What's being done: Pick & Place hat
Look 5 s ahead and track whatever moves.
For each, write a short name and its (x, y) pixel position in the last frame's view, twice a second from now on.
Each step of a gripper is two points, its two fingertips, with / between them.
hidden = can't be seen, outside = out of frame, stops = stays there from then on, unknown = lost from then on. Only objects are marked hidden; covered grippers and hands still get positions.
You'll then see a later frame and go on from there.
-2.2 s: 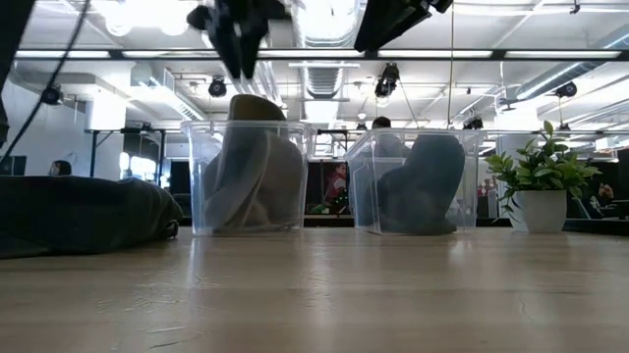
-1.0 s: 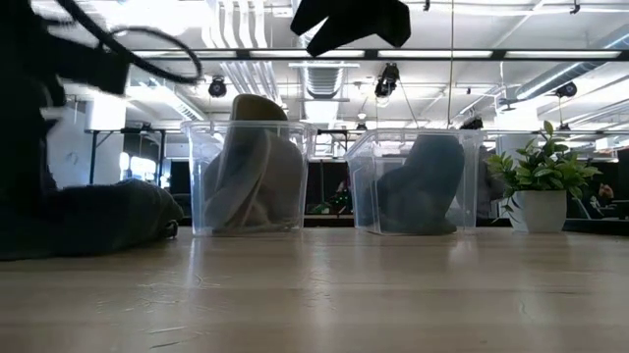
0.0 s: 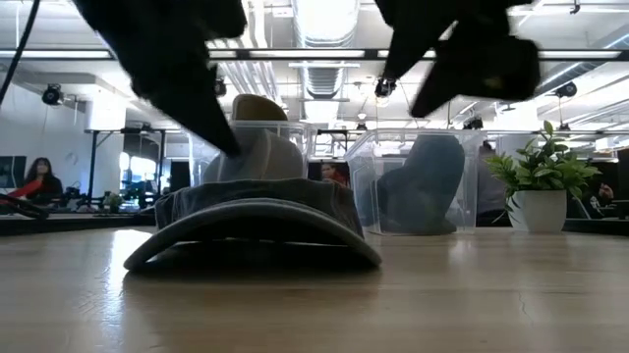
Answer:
dark grey baseball cap: (255, 224) (265, 235) (263, 237) (262, 239) (258, 220) (251, 169) (388, 103) (435, 54) (410, 105) (409, 162) (385, 164)
clear plastic bin: (415, 181) (415, 181) (415, 181) (415, 181) (415, 181) (415, 181) (415, 181) (415, 181) (415, 181) (407, 182) (381, 183)
blue baseball cap: (420, 188) (420, 188) (420, 188) (420, 188) (420, 188) (420, 188) (420, 188) (420, 188) (419, 188) (408, 189) (379, 190)
robot's left gripper: (237, 145)/(241, 145) (192, 224)/(207, 211) (280, 166)/(297, 142) (204, 218)/(212, 207) (205, 186)/(213, 158) (255, 131)/(260, 91) outside outside outside outside outside
robot's right gripper: (402, 76)/(421, 109) (464, 103)/(506, 163) (472, 104)/(518, 162) (622, 140)/outside (394, 154)/(439, 208) (300, 86)/(317, 116) outside (449, 7)/(449, 7) (418, 74)/(418, 74) (394, 143)/(394, 143) (366, 140)/(375, 147)

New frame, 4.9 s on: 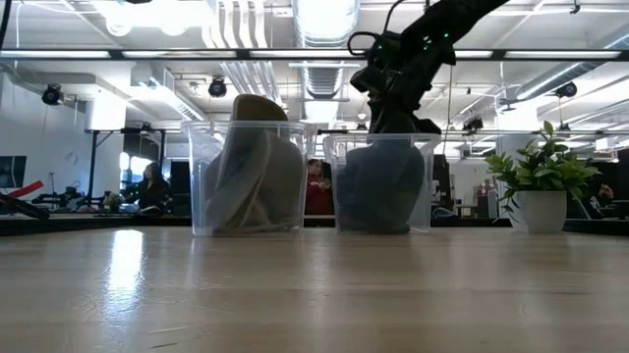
robot's left gripper: outside outside outside outside outside (162, 5)/outside (151, 92)/(140, 71) (127, 67)/(109, 43) stops
robot's right gripper: (368, 145)/(374, 149) (383, 88)/(397, 101) outside outside outside (525, 32)/(507, 60) (519, 95)/(504, 117) (516, 65)/(499, 90) stops

